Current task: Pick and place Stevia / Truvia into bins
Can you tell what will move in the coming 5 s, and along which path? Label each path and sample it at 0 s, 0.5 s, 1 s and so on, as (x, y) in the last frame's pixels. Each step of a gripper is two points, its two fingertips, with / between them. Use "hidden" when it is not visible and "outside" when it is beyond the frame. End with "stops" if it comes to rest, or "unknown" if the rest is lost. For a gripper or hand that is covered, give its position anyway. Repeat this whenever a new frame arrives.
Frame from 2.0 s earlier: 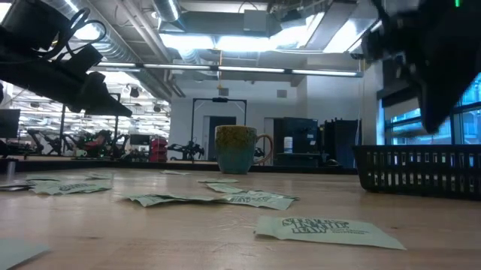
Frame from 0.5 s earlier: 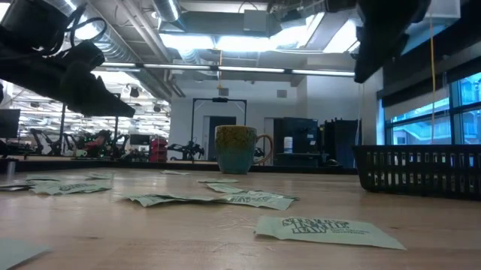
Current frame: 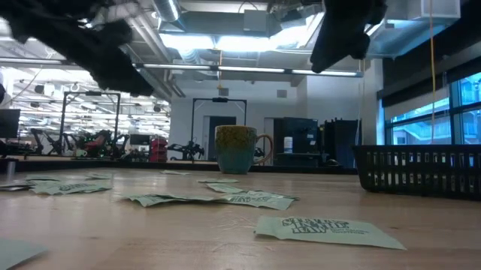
green Stevia packet: (174, 173) (174, 173) (174, 173) (174, 173) (169, 172) (202, 128) (224, 90) (231, 69) (236, 60) (240, 56) (263, 61)
robot's left gripper: (152, 97)/(154, 96) (165, 142)/(169, 142) (172, 167)/(175, 169) (169, 175)/(171, 175) (168, 171)/(168, 171) (200, 125)/(200, 125) (229, 79)/(229, 79) (233, 69)/(233, 69) (240, 57)/(240, 57) (243, 51)/(243, 51) (229, 65)/(233, 60)
robot's right gripper: (314, 72)/(315, 79) (310, 73)/(312, 80) (310, 73)/(312, 80) (310, 74)/(312, 80) (310, 73)/(312, 80) (278, 41)/(279, 51) (249, 30)/(255, 41) (246, 40)/(253, 50) (246, 40)/(253, 50) (248, 44)/(250, 47) (272, 59)/(272, 60)

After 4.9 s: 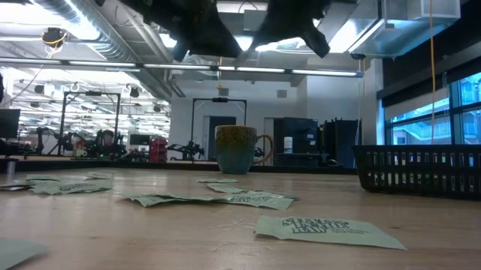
green Stevia packet: (243, 56) (342, 83) (395, 127) (407, 155) hidden hidden hidden hidden hidden hidden hidden
green Stevia packet: (218, 181) (218, 181) (218, 181) (218, 181) (218, 181) (218, 181) (218, 181) (217, 180) (229, 170) (324, 124) (407, 149)
robot's left gripper: (238, 56)/(241, 53) (177, 98)/(179, 95) (171, 101)/(173, 99) (172, 101)/(174, 98) (172, 100)/(173, 99) (173, 100)/(174, 99) (173, 100)/(174, 99) (174, 100)/(174, 99) (174, 100)/(175, 99) (174, 100)/(175, 99) (182, 95)/(183, 93)
robot's right gripper: (255, 51)/(255, 51) (369, 93)/(369, 93) (394, 127)/(394, 127) (404, 154)/(406, 155) (375, 122)/(376, 125) (249, 112)/(251, 114) (232, 172)/(235, 171) (228, 190)/(232, 189) (235, 190)/(235, 190) (326, 115)/(326, 115) (429, 156)/(429, 156)

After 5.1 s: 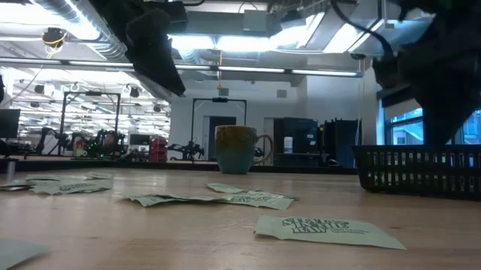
green Stevia packet: (99, 176) (99, 176) (99, 176) (102, 175) (113, 166) (125, 157) (174, 114) (225, 56) (232, 38) (231, 33) (231, 32)
robot's left gripper: (182, 94)/(184, 93) (180, 96)/(181, 95) (127, 149)/(127, 150) (108, 169)/(109, 170) (97, 184)/(97, 185) (107, 185)/(107, 185) (183, 117)/(183, 117) (234, 40)/(234, 40) (234, 37)/(234, 37) (233, 30)/(233, 30) (232, 30)/(232, 29)
robot's right gripper: (432, 165)/(432, 165) (432, 169)/(434, 169) (408, 138)/(415, 143) (406, 137)/(413, 142) (406, 137)/(413, 142) (405, 137)/(413, 142) (339, 64)/(341, 79) (284, 5)/(286, 22) (281, 9)/(282, 24) (277, 6)/(279, 25) (264, 20)/(269, 51)

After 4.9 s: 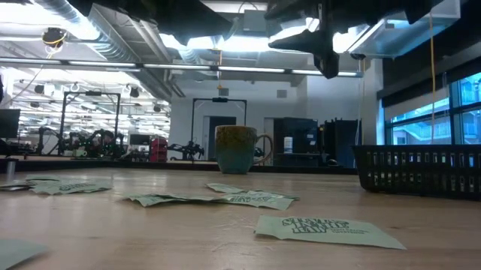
green Stevia packet: (231, 31) (233, 40) (240, 47) (253, 53) (260, 57) (262, 58) (348, 72) (394, 126) (398, 165) hidden hidden
robot's left gripper: (233, 30)/(232, 29) (228, 46)/(228, 46) (246, 55)/(246, 55) (261, 53)/(261, 53) (260, 54)/(260, 54) (261, 53)/(261, 50) (199, 94)/(195, 91) (206, 90)/(204, 87) (214, 85)/(211, 81) (214, 84)/(212, 81) (213, 71)/(210, 65)
robot's right gripper: (265, 22)/(269, 49) (257, 7)/(264, 50) (253, 27)/(262, 64) (257, 47)/(264, 68) (260, 55)/(262, 60) (261, 58)/(261, 58) (326, 71)/(326, 72) (376, 130)/(376, 131) (383, 159)/(383, 159) (382, 149)/(390, 153) (291, 37)/(291, 49)

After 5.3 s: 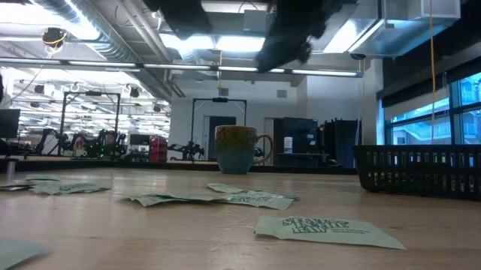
green Stevia packet: (225, 188) (225, 188) (226, 188) (233, 187) (297, 138) (373, 110) (406, 157) hidden hidden hidden hidden
robot's left gripper: (211, 30)/(208, 23) (197, 30)/(195, 23) (192, 53)/(192, 47) (192, 54)/(192, 48) (192, 56)/(191, 50) (191, 58)/(190, 53) (192, 60)/(191, 55) (168, 91)/(168, 89) (88, 144)/(88, 144) (48, 176)/(49, 178) (44, 182)/(44, 183)
robot's right gripper: (257, 69)/(258, 77) (220, 146)/(222, 146) (215, 193)/(217, 192) (217, 204)/(218, 204) (277, 109)/(277, 109) (373, 131)/(373, 131) (390, 166)/(391, 167) (365, 127)/(369, 134) (349, 111)/(351, 119) stops

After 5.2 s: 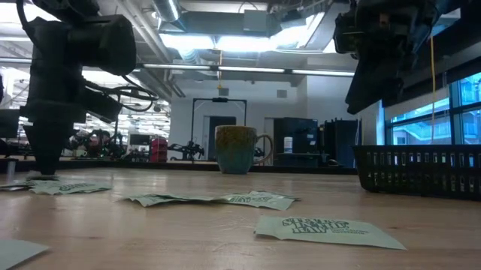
green Stevia packet: (43, 176) (88, 156) (132, 137) (183, 102) (236, 65) (238, 60) (239, 59) (239, 59) (240, 58) stops
robot's left gripper: (44, 183)/(44, 183) (61, 173)/(61, 173) (119, 148)/(119, 148) (235, 70)/(235, 70) (239, 64)/(239, 64) (240, 60)/(240, 60) (239, 57)/(239, 57) (239, 58)/(239, 58) (240, 57)/(240, 57) (242, 53)/(242, 53) (242, 54)/(244, 52)
robot's right gripper: (348, 110)/(349, 119) (348, 110)/(349, 119) (323, 85)/(326, 97) (281, 28)/(285, 46) (267, 26)/(271, 42) (260, 38)/(266, 52) (260, 35)/(266, 49) (241, 35)/(248, 47) (245, 43)/(253, 55) (245, 44)/(251, 53) (249, 51)/(250, 52)

